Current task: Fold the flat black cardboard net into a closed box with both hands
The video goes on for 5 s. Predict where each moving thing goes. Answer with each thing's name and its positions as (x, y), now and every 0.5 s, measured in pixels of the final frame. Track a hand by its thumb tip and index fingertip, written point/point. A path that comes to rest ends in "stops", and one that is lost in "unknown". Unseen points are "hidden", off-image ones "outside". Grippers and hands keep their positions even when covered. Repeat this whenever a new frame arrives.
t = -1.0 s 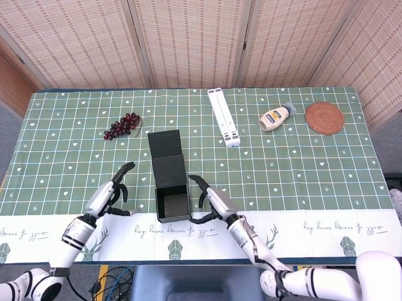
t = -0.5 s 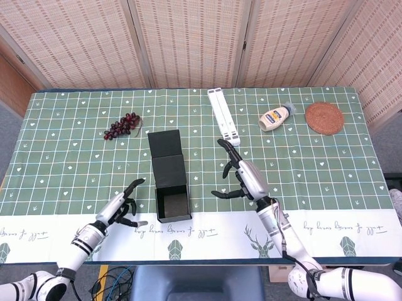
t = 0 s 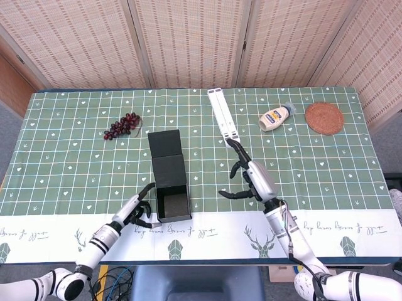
black cardboard box: (170, 177) (170, 176) (169, 173) (168, 170) (170, 174) (177, 188) (181, 202) (180, 203) (176, 198) (171, 196) (170, 195)
left hand: (161, 224)/(155, 184) (165, 221)/(156, 183) (164, 219)/(155, 182) (162, 217)/(153, 181) (160, 222)/(154, 184) (163, 228)/(160, 189) (166, 225)/(164, 188) (166, 217)/(162, 182) (162, 210)/(158, 173) (154, 207)/(148, 167) (141, 205)/(133, 163)
right hand: (219, 192)/(227, 140) (223, 191)/(233, 140) (222, 191)/(231, 143) (217, 189)/(226, 145) (200, 184)/(203, 143) (189, 181)/(183, 141) (179, 182)/(171, 148) (166, 194)/(164, 166) (167, 199)/(162, 171) (170, 200)/(160, 170) (176, 201)/(158, 174)

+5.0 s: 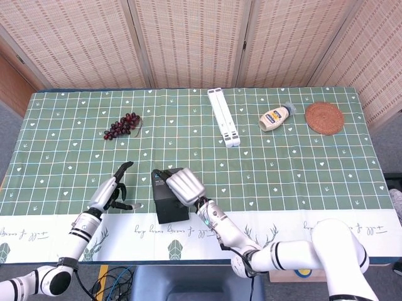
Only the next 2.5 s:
black cardboard box: (170, 195) (169, 187) (169, 186) (171, 187) (173, 190) (173, 190)
left hand: (141, 205)/(133, 163) (139, 208)/(133, 164) (138, 205)/(131, 161) (124, 201)/(119, 160) (91, 204)/(89, 170) (68, 214)/(67, 182)
right hand: (176, 201)/(158, 174) (175, 195)/(161, 176) (177, 194)/(165, 177) (200, 189)/(190, 172) (258, 190)/(252, 171) (295, 202)/(291, 182)

